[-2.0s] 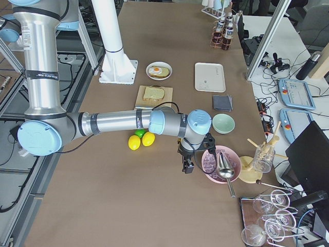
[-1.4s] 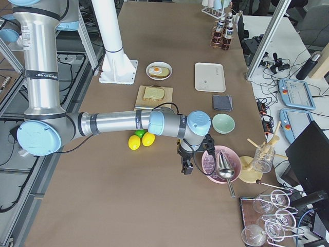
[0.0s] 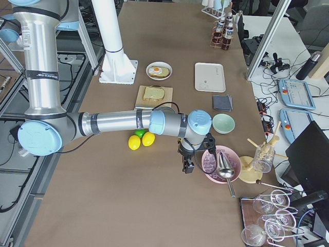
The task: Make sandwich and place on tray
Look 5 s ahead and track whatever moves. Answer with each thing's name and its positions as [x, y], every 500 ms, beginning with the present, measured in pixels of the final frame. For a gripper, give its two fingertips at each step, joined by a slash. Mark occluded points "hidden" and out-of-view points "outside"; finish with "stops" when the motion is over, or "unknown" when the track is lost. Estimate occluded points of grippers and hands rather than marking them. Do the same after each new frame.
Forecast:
robot's left gripper: outside outside outside outside outside outside outside outside outside outside [204, 0]/[200, 5]
robot's right gripper: [180, 153]/[184, 170] [180, 152]/[185, 169] [180, 152]/[184, 170] [180, 152]/[185, 169] [180, 152]/[185, 169] [181, 151]/[186, 169] [183, 149]/[189, 166] [186, 143]/[193, 160] [191, 139]/[200, 154] [200, 130]/[211, 144] [203, 119]/[212, 134]

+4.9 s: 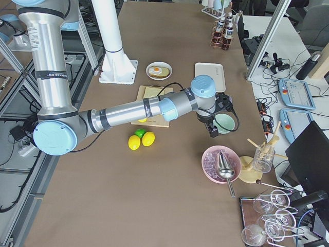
robot's left gripper: outside/[200, 3] [202, 6]/[200, 10] [199, 12]/[197, 15] [195, 21]/[194, 23] [191, 27]/[191, 29] [186, 33]/[187, 35] stops
robot's right gripper: [203, 122]/[212, 136] [201, 116]/[209, 130] [197, 113]/[206, 127] [194, 100]/[200, 114] [187, 86]/[190, 100] [177, 83]/[176, 96] [166, 85]/[166, 97] [159, 88]/[159, 100] [154, 90]/[154, 101] [153, 90]/[153, 101] [152, 92]/[153, 101]

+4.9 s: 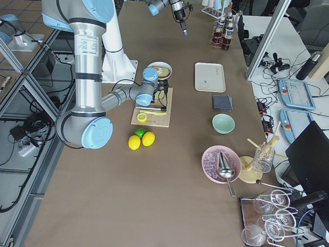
plain bread slice: [154, 94] [154, 94] [154, 94] hidden hidden hidden hidden hidden [159, 68] stops
robot's right gripper: [153, 92]/[153, 101] [152, 95]/[153, 100] [153, 97]/[153, 98] [154, 92]/[154, 92] [157, 82]/[157, 82] [159, 73]/[159, 73] [155, 66]/[155, 67] [153, 66]/[153, 67] [154, 67]/[154, 67] [156, 68]/[156, 69] [157, 69]/[157, 70]

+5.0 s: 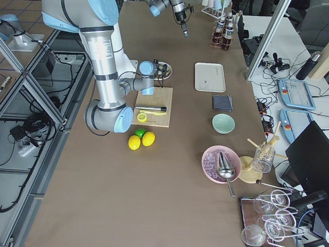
robot's left gripper: [186, 35]/[186, 37] [186, 35]/[186, 37] [185, 35]/[186, 37] [178, 42]/[179, 44] [171, 49]/[171, 52] [169, 52]/[169, 55] [164, 56]/[164, 59] [164, 57]/[163, 60] [162, 59]/[162, 62] stops
robot's right gripper: [157, 69]/[157, 70] [160, 63]/[158, 73] [170, 63]/[168, 75] [182, 70]/[180, 83] [188, 79]/[188, 92] [192, 97]/[196, 110] [196, 102]/[200, 116] [197, 112]/[201, 125] [195, 117]/[199, 131] [193, 127]/[199, 141] [193, 129]/[199, 144]

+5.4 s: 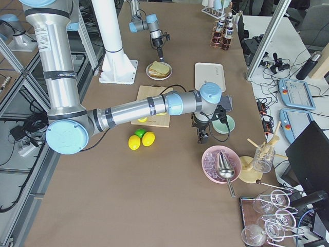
plain bread slice: [159, 68] [159, 68] [159, 68] [159, 68] [159, 68] [161, 67] [167, 65] [178, 64] [188, 62] [197, 62] [205, 64]
white round plate: [159, 71] [159, 71] [159, 71] [159, 71] [159, 71] [161, 70] [167, 68] [177, 67] [187, 65] [196, 65] [204, 67]
bread slice with fried egg: [159, 72] [159, 72] [159, 72] [159, 72] [159, 71] [161, 71] [167, 69] [177, 68] [187, 66] [196, 66] [205, 68]
robot's left gripper: [163, 61]/[162, 62] [161, 62]/[161, 63] [159, 63]/[159, 64] [159, 64]/[159, 65] [159, 64]/[159, 64] [161, 63]/[161, 63] [167, 60]/[167, 60] [176, 57]/[176, 57] [185, 57]/[185, 57] [192, 58]/[192, 58] [199, 61]/[199, 61]
robot's right gripper: [193, 127]/[199, 142] [193, 127]/[199, 142] [193, 128]/[197, 143] [191, 130]/[196, 146] [190, 134]/[195, 150] [191, 138]/[195, 154] [191, 144]/[193, 161] [187, 157]/[191, 176] [179, 168]/[183, 188] [175, 173]/[179, 194] [176, 174]/[180, 195]

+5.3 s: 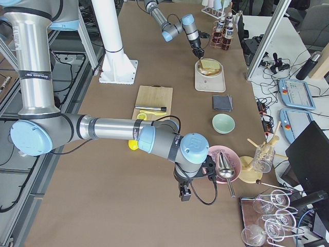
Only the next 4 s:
plain bread slice: [210, 65] [209, 66] [209, 67] [209, 68] [209, 70] stops
white round plate: [209, 68] [208, 69] [208, 70] [208, 72] [208, 73] stops
bread slice with fried egg: [209, 69] [209, 70] [209, 71] [208, 73] [209, 74] stops
robot's left gripper: [201, 62]/[201, 62] [201, 63]/[201, 63] [201, 64]/[201, 64] [199, 66]/[199, 66] [200, 67]/[200, 67] [199, 67]/[201, 68] [201, 61]/[207, 63] [203, 52]/[208, 54] [204, 41]/[207, 43]
robot's right gripper: [177, 174]/[181, 195] [182, 172]/[186, 193] [188, 167]/[193, 187] [194, 164]/[198, 184] [196, 162]/[200, 181] [197, 160]/[201, 179] [199, 157]/[204, 176] stops

